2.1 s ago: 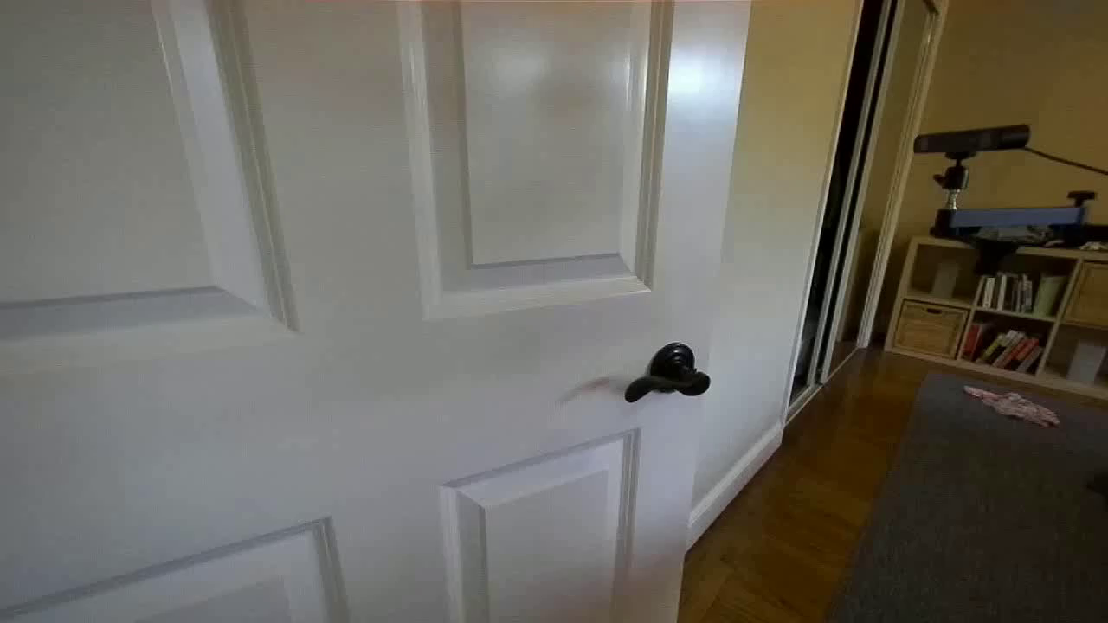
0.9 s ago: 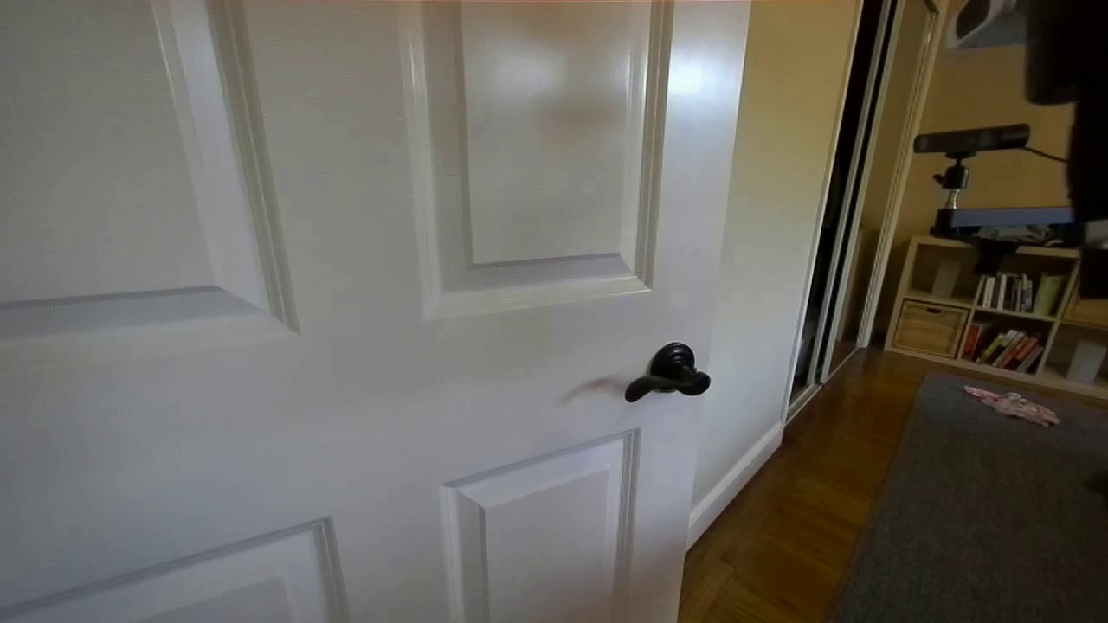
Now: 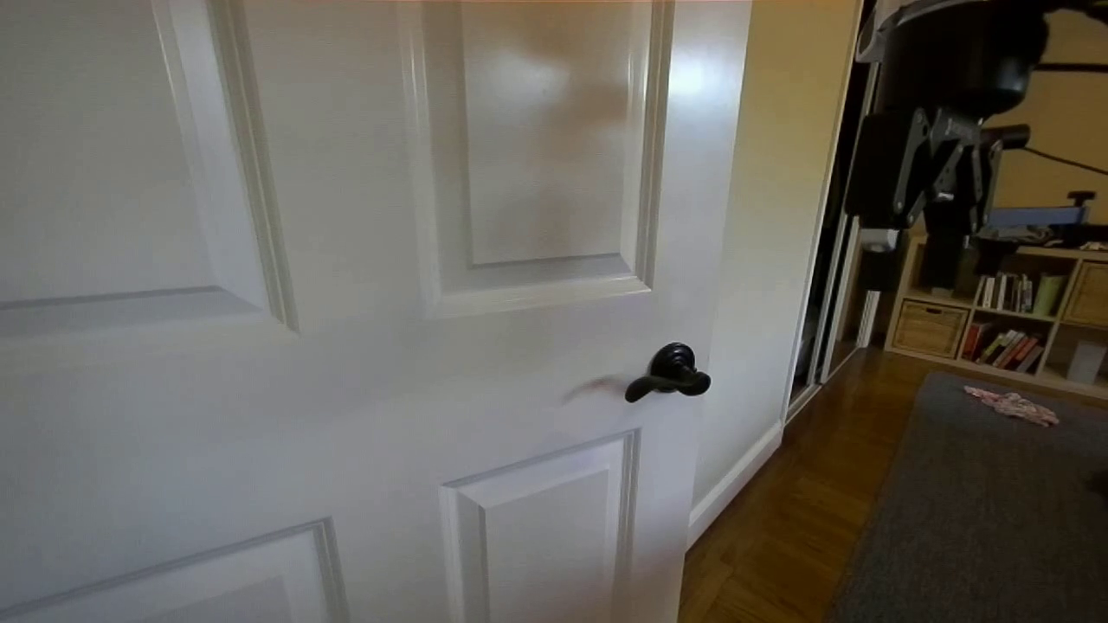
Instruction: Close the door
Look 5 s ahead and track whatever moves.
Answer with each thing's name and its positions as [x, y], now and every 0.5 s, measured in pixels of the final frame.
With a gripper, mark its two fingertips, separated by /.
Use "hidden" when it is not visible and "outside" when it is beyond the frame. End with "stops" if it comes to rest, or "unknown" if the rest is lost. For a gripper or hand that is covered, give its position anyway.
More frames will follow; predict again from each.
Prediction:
white panelled door: [358, 306] [358, 306] [358, 306] [356, 306] [350, 306] [343, 307] [333, 308] [324, 308] [317, 308] [310, 308] [305, 309]
gripper: [930, 286]/[875, 288] [867, 298]/[812, 304] [801, 276]/[749, 285] [759, 267]/[707, 276] [729, 266]/[675, 274] [713, 263]/[661, 269] [692, 258]/[641, 265] [666, 256]/[618, 263] [643, 259]/[597, 266] [625, 262]/[581, 269] [612, 261]/[569, 268]

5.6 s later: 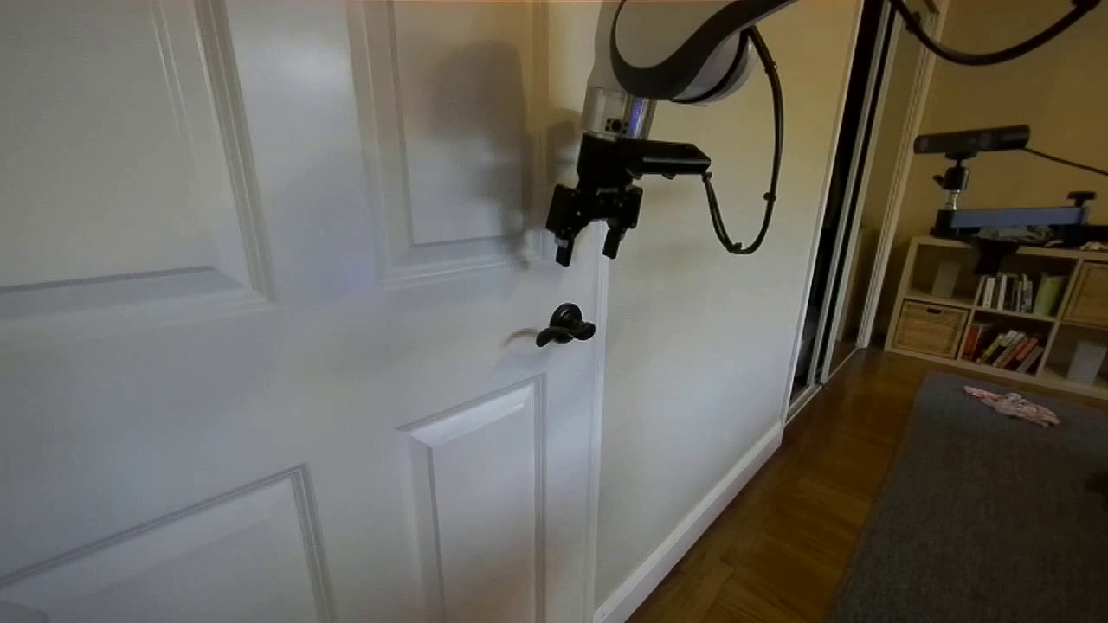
gripper: [607, 255]/[564, 263] [611, 256]/[567, 264] [637, 263]/[593, 272] [668, 314]/[622, 327] [678, 352]/[628, 365] [668, 355]/[617, 365] [650, 354]/[602, 363] [623, 346]/[576, 354] [612, 345]/[565, 352] stops

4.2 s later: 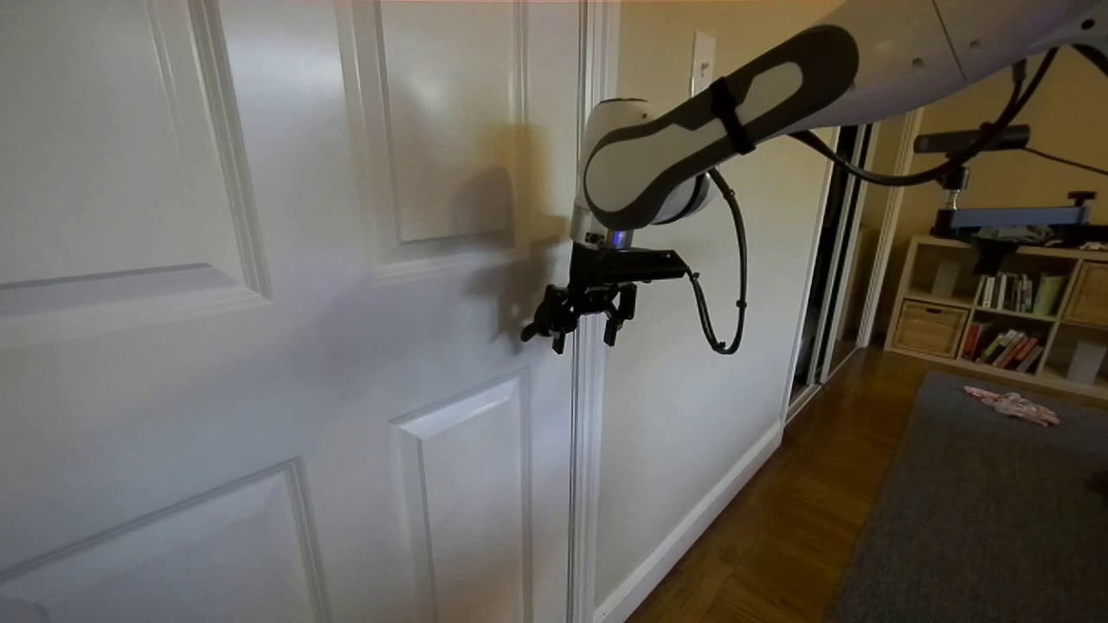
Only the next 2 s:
gripper: [607, 343]/[560, 351] [607, 342]/[560, 351] [615, 343]/[565, 353] [651, 343]/[597, 354] [699, 323]/[639, 332]

